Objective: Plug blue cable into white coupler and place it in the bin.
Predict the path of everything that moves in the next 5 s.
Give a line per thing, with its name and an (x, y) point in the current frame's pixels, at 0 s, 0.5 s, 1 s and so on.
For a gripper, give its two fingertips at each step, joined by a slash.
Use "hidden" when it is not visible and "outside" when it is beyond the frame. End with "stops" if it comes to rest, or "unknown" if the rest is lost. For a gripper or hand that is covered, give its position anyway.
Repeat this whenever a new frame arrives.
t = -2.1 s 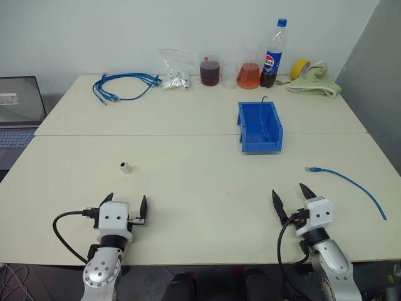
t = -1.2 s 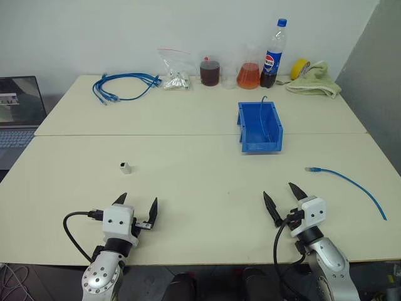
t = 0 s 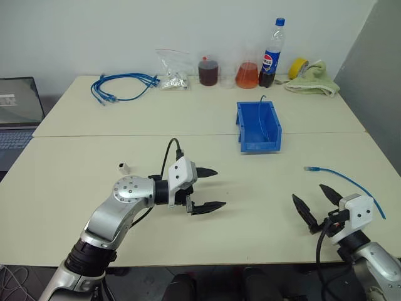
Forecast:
short blue ethernet cable: (353, 183) (353, 183) (352, 184) (343, 187) (324, 190) (264, 191) (239, 192) (238, 192) (238, 192) (239, 193) (242, 196)
left gripper: (218, 173)/(226, 203) (227, 182)/(233, 213) (234, 184)/(239, 216) (229, 184)/(234, 215) (219, 185)/(223, 215) (181, 189)/(192, 216) (172, 200)/(183, 226) (174, 194)/(185, 218) (181, 192)/(192, 216) (189, 194)/(198, 214) (194, 200)/(199, 213)
right gripper: (292, 194)/(319, 184) (335, 179)/(360, 170) (337, 180)/(350, 174) (328, 184)/(331, 180) (311, 185)/(313, 182) (247, 188)/(249, 186) (225, 189)/(226, 186) (224, 197)/(225, 181) (232, 213)/(237, 187) (238, 227)/(247, 197) (238, 224)/(248, 195)

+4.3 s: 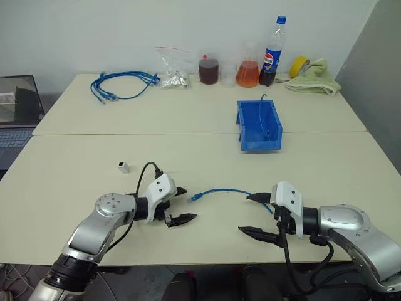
short blue ethernet cable: (238, 192) (241, 195) (243, 198) (253, 185) (266, 170) (272, 164) (274, 165) (275, 166) (273, 167) (273, 167) (280, 162)
left gripper: (187, 191)/(197, 215) (192, 197)/(199, 213) (197, 203)/(200, 211) (203, 195)/(205, 200) (211, 186)/(213, 191) (215, 184)/(217, 189) (215, 185)/(218, 190) (216, 186)/(218, 192) (216, 189)/(219, 196) (214, 194)/(217, 208) (206, 191)/(212, 216)
right gripper: (238, 228)/(246, 198) (238, 225)/(248, 196) (238, 223)/(249, 194) (240, 226)/(250, 199) (232, 210)/(241, 189) (222, 194)/(231, 177) (220, 189)/(225, 176) (218, 185)/(222, 178) (218, 185)/(220, 180) (219, 185)/(221, 180) (226, 178)/(227, 174)

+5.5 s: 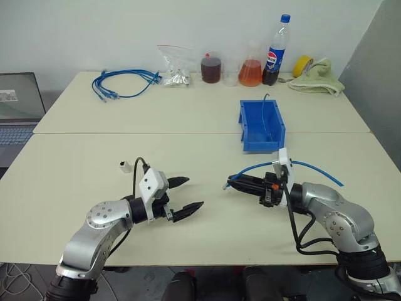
short blue ethernet cable: (283, 163) (280, 166) (279, 165) (279, 165) (279, 165) (279, 165) (281, 165) (288, 166) (293, 170) stops
white coupler: (125, 167) (125, 167) (125, 167) (125, 167) (125, 167) (125, 167) (131, 169) (150, 174) (161, 185) stops
left gripper: (190, 179)/(204, 202) (126, 176)/(154, 183) (102, 175)/(134, 175) (104, 167)/(135, 166) (108, 164)/(138, 165) (114, 165)/(140, 165) (125, 167)/(142, 167) (146, 172)/(157, 173) (157, 182)/(169, 184) (155, 185)/(168, 186) (153, 184)/(174, 185)
right gripper: (227, 182)/(229, 176) (227, 186)/(229, 181) (226, 185)/(228, 180) (226, 185)/(228, 180) (226, 186)/(228, 181) (226, 186)/(228, 181) (228, 186)/(230, 181) (234, 187)/(236, 182) (240, 192)/(241, 187) stops

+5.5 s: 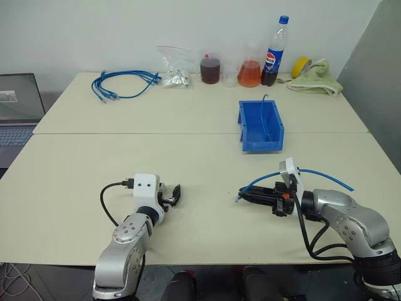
short blue ethernet cable: (292, 171) (292, 171) (292, 171) (290, 172) (288, 172) (288, 171) (288, 171) (289, 171) (287, 171) (256, 167) (235, 167)
white coupler: (161, 187) (161, 187) (161, 187) (161, 187) (161, 187) (161, 187) (161, 187) (173, 194) (188, 198) (192, 198) (192, 198)
left gripper: (151, 184)/(180, 184) (149, 187)/(178, 192) (145, 189)/(169, 202) (148, 185)/(164, 204) (154, 179)/(161, 204) (159, 177)/(166, 200) (162, 181)/(167, 194) (175, 189)/(179, 201) (190, 194)/(194, 206) (194, 194)/(198, 206) (194, 194)/(198, 206)
right gripper: (239, 194)/(240, 189) (239, 193)/(240, 188) (239, 193)/(240, 188) (237, 196)/(238, 191) (235, 200)/(236, 194) (235, 200)/(236, 194) (235, 200)/(236, 194) (235, 200)/(237, 194) (233, 198)/(234, 192) (208, 195)/(209, 189) (192, 193)/(193, 187)

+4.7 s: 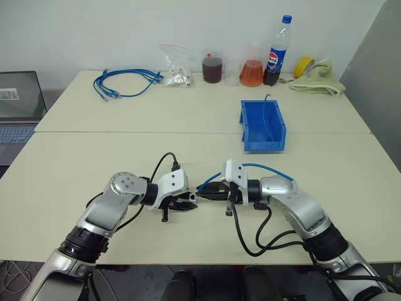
short blue ethernet cable: (241, 166) (233, 168) (231, 168) (229, 169) (226, 170) (224, 170) (224, 166) (227, 162) (266, 131) (301, 101) (283, 105)
white coupler: (192, 198) (192, 198) (192, 199) (191, 199) (191, 200) (191, 201) (191, 199) (193, 196) (227, 158) (260, 123) (253, 132)
left gripper: (194, 194)/(198, 206) (194, 194)/(198, 206) (194, 195)/(197, 207) (193, 196)/(196, 207) (193, 196)/(196, 208) (193, 197)/(196, 208) (191, 196)/(195, 212) (189, 194)/(194, 218) (206, 162)/(218, 184) (233, 129)/(252, 149) (234, 132)/(253, 152)
right gripper: (195, 194)/(197, 187) (191, 193)/(192, 187) (190, 195)/(191, 189) (189, 197)/(190, 190) (188, 198)/(189, 192) (187, 199)/(188, 193) (188, 196)/(189, 190) (190, 189)/(192, 184) (227, 152)/(229, 147) (263, 118)/(266, 113) (259, 114)/(266, 110)

